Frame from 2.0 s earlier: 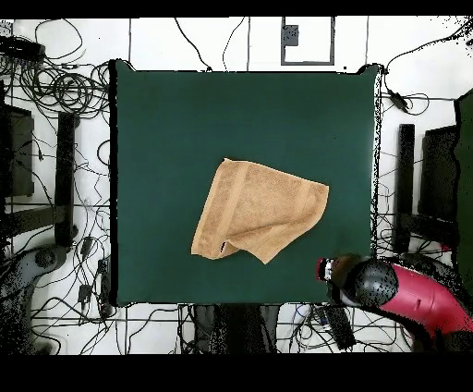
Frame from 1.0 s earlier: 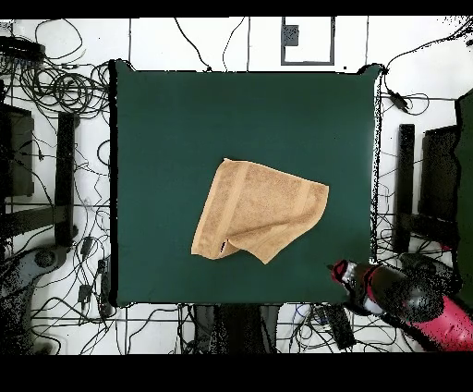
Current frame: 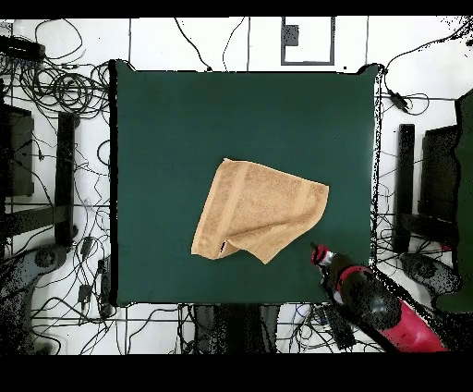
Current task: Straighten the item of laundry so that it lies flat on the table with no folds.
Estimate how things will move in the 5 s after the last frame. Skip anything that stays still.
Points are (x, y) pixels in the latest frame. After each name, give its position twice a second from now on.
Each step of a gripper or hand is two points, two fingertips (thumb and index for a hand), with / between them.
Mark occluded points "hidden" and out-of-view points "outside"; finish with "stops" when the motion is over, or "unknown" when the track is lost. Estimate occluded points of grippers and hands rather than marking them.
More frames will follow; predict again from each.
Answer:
gripper: (313, 243)/(324, 250) (289, 250)/(300, 256) (274, 261)/(284, 267) (259, 261)/(269, 266) (246, 260)/(256, 264) (241, 252)/(250, 256) (250, 238)/(261, 240) (254, 234)/(265, 236) (254, 241)/(265, 243) (254, 240)/(265, 243) (255, 245)/(267, 247)

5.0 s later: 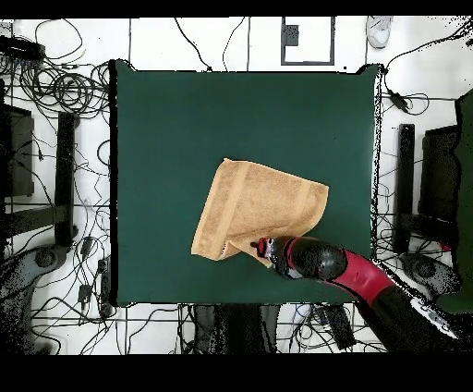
tan towel: (256, 211) (257, 213) (258, 215) (259, 217) stops
gripper: (255, 244)/(267, 246) (259, 249)/(270, 251) (266, 254)/(277, 256) (267, 254)/(278, 257) (273, 260)/(285, 263) (282, 267)/(294, 270) (285, 270)/(297, 274) (287, 270)/(299, 274) (290, 269)/(302, 273) (293, 266)/(304, 270) (293, 267)/(304, 270)

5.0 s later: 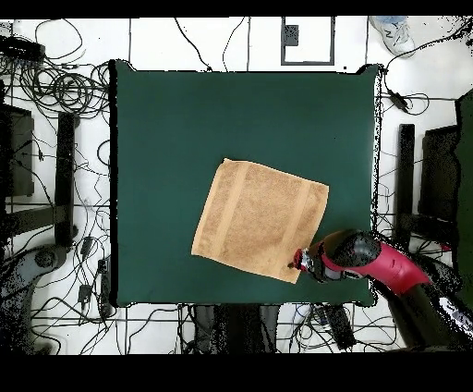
human hand: outside outside outside outside outside outside (463, 44)/(465, 50) (391, 68)/(389, 76) (388, 47)/(386, 54) (388, 55)/(388, 62) (395, 69)/(398, 78)

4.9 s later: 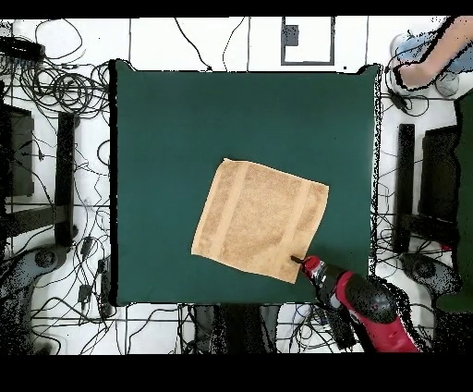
tan towel: (260, 220) (260, 220) (259, 220) (258, 219) (253, 220) (251, 226) (250, 236) stops
human hand: (395, 69)/(398, 78) outside outside outside outside outside outside (467, 83)/(469, 90) outside outside outside
gripper: (295, 259)/(300, 267) (294, 262)/(294, 262) (294, 262)/(294, 262) (291, 262)/(291, 262) (264, 267)/(264, 267) (270, 278)/(270, 278) (271, 293)/(271, 293) (270, 293)/(271, 295) (269, 280)/(280, 289) (273, 258)/(284, 267) (285, 231)/(296, 240)

